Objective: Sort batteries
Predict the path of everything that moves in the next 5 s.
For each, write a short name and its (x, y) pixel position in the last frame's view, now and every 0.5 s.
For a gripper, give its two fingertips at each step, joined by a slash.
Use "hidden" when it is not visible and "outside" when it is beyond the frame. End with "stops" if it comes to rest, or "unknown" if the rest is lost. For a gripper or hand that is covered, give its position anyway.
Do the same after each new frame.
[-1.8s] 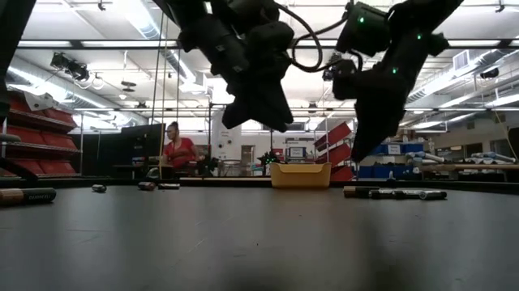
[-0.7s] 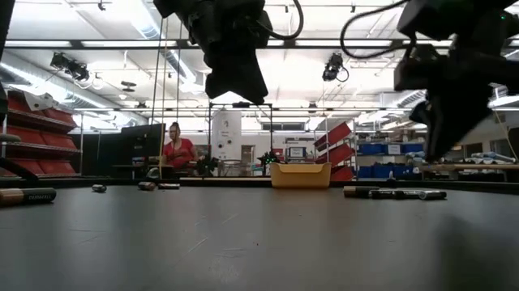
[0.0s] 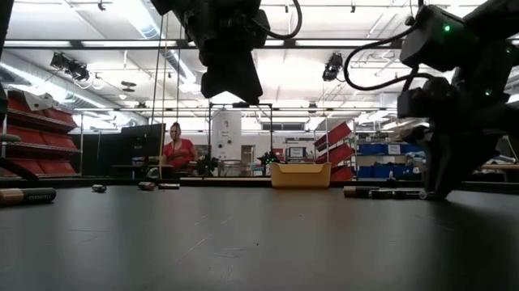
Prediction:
small black battery: (433, 195) (434, 195) (431, 194) (424, 194) (422, 195) (422, 195) hidden hidden hidden (344, 192) (354, 192)
black and silver battery: (409, 194) (409, 194) (397, 194) stops
left gripper: (262, 95)/(257, 104) (257, 97)/(252, 106) (255, 89)/(250, 100) (254, 86)/(249, 98) (255, 85)/(250, 97) (255, 84)/(250, 96) (254, 85)/(249, 97) (253, 85)/(248, 97) (265, 85)/(257, 99) (285, 84)/(271, 103) (299, 114)/(291, 129)
right gripper: (441, 200)/(427, 195) (442, 200)/(431, 197) (434, 196)/(426, 193) (432, 185)/(424, 182) (428, 193)/(415, 190) (422, 191)/(408, 189) (416, 169)/(406, 166) (410, 146)/(404, 143) (379, 104)/(377, 104) (332, 50)/(334, 54) (364, 102)/(367, 104)

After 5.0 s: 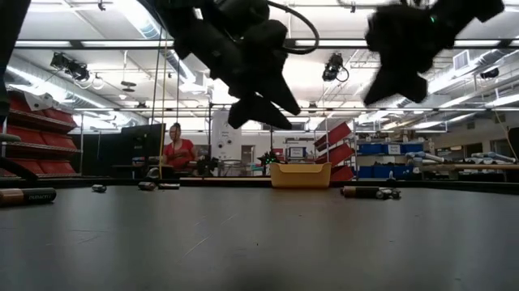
small black battery: (354, 192) (396, 190) (399, 190) (405, 190) (427, 189) (431, 189) (435, 189) (433, 189) (408, 168) (350, 139) (303, 146)
left gripper: (299, 114)/(291, 129) (308, 101)/(298, 119) (303, 95)/(295, 114) (295, 91)/(288, 108) (295, 91)/(288, 108) (295, 89)/(288, 107) (295, 88)/(289, 105) (295, 87)/(289, 105) (294, 89)/(287, 106) (299, 72)/(293, 89) (270, 54)/(265, 67)
right gripper: (364, 102)/(367, 104) (390, 169)/(384, 165) (393, 194)/(382, 190) (392, 194)/(388, 190) (375, 159)/(371, 156) (399, 171)/(395, 168) (423, 183)/(418, 180) (436, 192)/(431, 189) (410, 170)/(405, 167) (348, 138)/(350, 140) (299, 145)/(305, 148)

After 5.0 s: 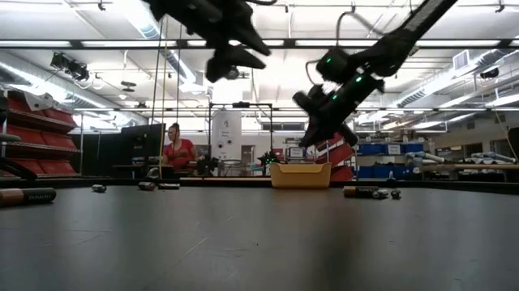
small black battery: (303, 146) (305, 166) hidden hidden hidden hidden hidden hidden hidden hidden hidden
left gripper: (270, 54)/(265, 67) (252, 57)/(247, 70) (252, 60)/(247, 71) (256, 57)/(251, 67) (204, 64)/(200, 65) (128, 119)/(125, 118) (95, 152)/(98, 151) (94, 159)/(101, 157) (91, 165)/(104, 164) (84, 178)/(108, 176) (81, 191)/(100, 188)
right gripper: (299, 145)/(305, 148) (301, 165)/(308, 167) (298, 125)/(304, 130) (304, 89)/(308, 98) (311, 47)/(313, 52) (291, 40)/(294, 47) (285, 41)/(289, 48) stops

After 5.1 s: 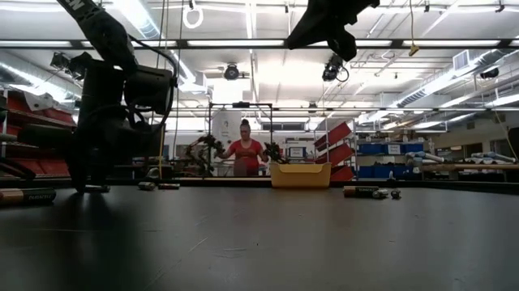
small black battery: (97, 189) (97, 189) (167, 143) (236, 96) (280, 59) (286, 38) (293, 17) (297, 6) (297, 11) (294, 34) (288, 76)
left gripper: (80, 193)/(98, 190) (86, 192)/(92, 191) (160, 147)/(163, 147) (233, 102)/(233, 104) (281, 65)/(278, 69) (290, 43)/(287, 47) (299, 21)/(296, 26) (306, 10)/(303, 18) (309, 16)/(306, 31) (296, 25)/(292, 41) (262, 38)/(258, 49)
right gripper: (285, 43)/(289, 49) (285, 43)/(289, 49) (294, 42)/(298, 50) (304, 41)/(307, 51) (306, 35)/(310, 46) (300, 23)/(303, 32) (294, 10)/(296, 19) (291, 4)/(293, 12) (293, 8)/(294, 15) (291, 30)/(293, 37) (284, 73)/(287, 79)

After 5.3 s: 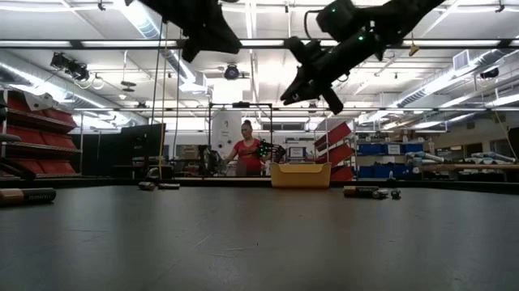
small black battery: (284, 102) (278, 122) (290, 147) (303, 166) hidden hidden hidden hidden hidden hidden hidden
left gripper: (242, 46)/(238, 53) (237, 58)/(234, 65) (230, 54)/(228, 61) (225, 53)/(223, 59) (225, 53)/(223, 59) (229, 61)/(226, 67) (233, 72)/(230, 78) (241, 80)/(238, 86) (258, 60)/(255, 68) (266, 47)/(263, 55) (270, 40)/(267, 48)
right gripper: (281, 99)/(284, 104) (275, 119)/(279, 123) (287, 146)/(292, 147) (300, 165)/(306, 166) (304, 168)/(312, 169) (310, 152)/(315, 151) (317, 132)/(316, 129) (331, 120)/(327, 115) (357, 123)/(353, 118) (358, 116)/(355, 111) (342, 105)/(339, 98)

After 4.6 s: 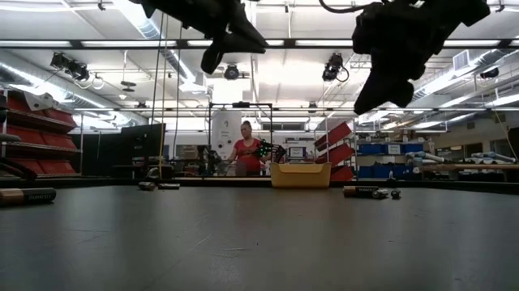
small copper-tipped battery: hidden hidden hidden hidden hidden hidden hidden hidden hidden (343, 190) (316, 189)
left gripper: (268, 44)/(264, 53) (270, 39)/(267, 47) (273, 33)/(270, 41) (274, 29)/(271, 37) (275, 27)/(272, 35) (274, 29)/(271, 36) (271, 37)/(268, 44) (270, 49)/(266, 56) (268, 54)/(264, 61) stops
right gripper: (358, 115)/(354, 109) (338, 103)/(335, 96) (322, 92)/(320, 84) (323, 90)/(321, 83) (324, 91)/(321, 85) (346, 111)/(343, 105) (365, 143)/(363, 139) (359, 172)/(356, 168) (357, 189)/(353, 184) (352, 190)/(346, 184) (324, 172)/(320, 167)

